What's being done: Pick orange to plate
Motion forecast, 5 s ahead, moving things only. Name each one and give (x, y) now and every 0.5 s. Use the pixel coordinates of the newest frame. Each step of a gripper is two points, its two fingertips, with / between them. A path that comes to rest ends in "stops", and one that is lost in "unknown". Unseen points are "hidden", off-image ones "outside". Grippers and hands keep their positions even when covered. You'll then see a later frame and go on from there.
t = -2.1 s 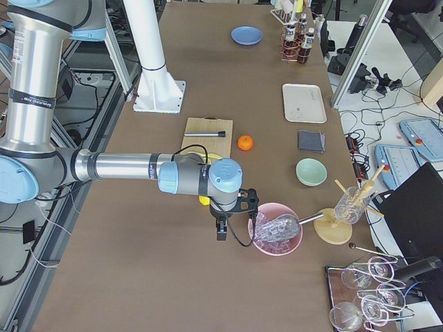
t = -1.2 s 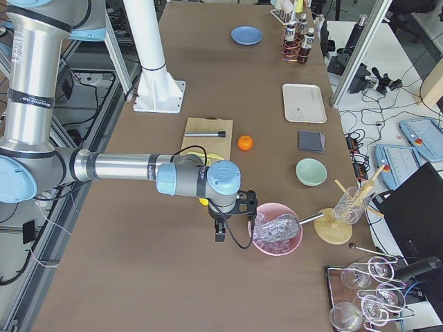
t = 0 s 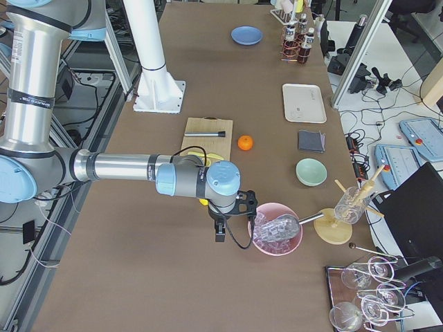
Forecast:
robot's left gripper: outside outside outside outside outside outside outside outside/(240, 1) (248, 10)/(247, 15) (249, 22)/(247, 27) (249, 26)/(247, 30)
robot's right gripper: (219, 211)/(220, 236) (220, 211)/(220, 235) (220, 210)/(220, 235) (220, 211)/(220, 235) (220, 211)/(220, 235) (220, 211)/(220, 235) (220, 210)/(220, 235) (223, 201)/(224, 225) (224, 194)/(226, 217) (224, 190)/(227, 214) (224, 190)/(227, 213)

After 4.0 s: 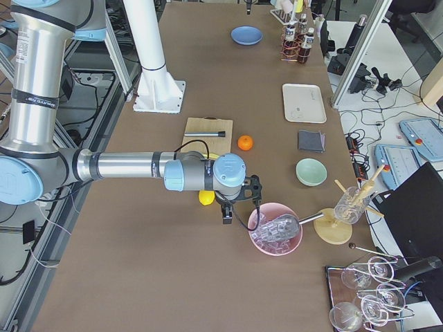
blue plate: (246, 35) (246, 35) (247, 35) (247, 36) (248, 43) (250, 54) (247, 70) (239, 84) (233, 89) (227, 94) (228, 95)
robot's left gripper: (248, 10)/(247, 14) (249, 22)/(247, 26) (249, 26)/(247, 30) (248, 29)/(248, 30) (250, 29)/(250, 29) (250, 40)/(250, 40) (242, 63)/(242, 63) (228, 78)/(228, 78) (221, 85)/(221, 85) stops
robot's right gripper: (224, 194)/(226, 217) (224, 190)/(227, 214) (224, 190)/(227, 213) (224, 188)/(228, 211) (236, 178)/(239, 200) (251, 154)/(254, 174) (252, 134)/(253, 151) (245, 129)/(246, 143) (240, 133)/(242, 146) (242, 136)/(244, 148) (244, 138)/(245, 149)

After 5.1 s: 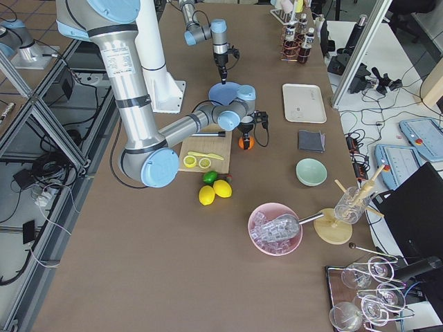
orange: (246, 142) (239, 124) (232, 106) (226, 92) stops
robot's left gripper: (222, 85)/(222, 85) (224, 80)/(226, 84) (230, 66)/(234, 71) (234, 62)/(237, 67) (235, 62)/(238, 67) (234, 62)/(237, 67) (239, 55)/(242, 60) (246, 29)/(246, 33) (248, 2)/(245, 6) outside outside
robot's right gripper: (244, 138)/(246, 149) (248, 121)/(249, 132) (235, 94)/(235, 104) (225, 89)/(224, 98) (224, 91)/(224, 100) (226, 90)/(225, 101) (235, 86)/(234, 98) (253, 113)/(256, 127) (259, 170)/(268, 189) (253, 212)/(264, 235) (252, 217)/(262, 241)

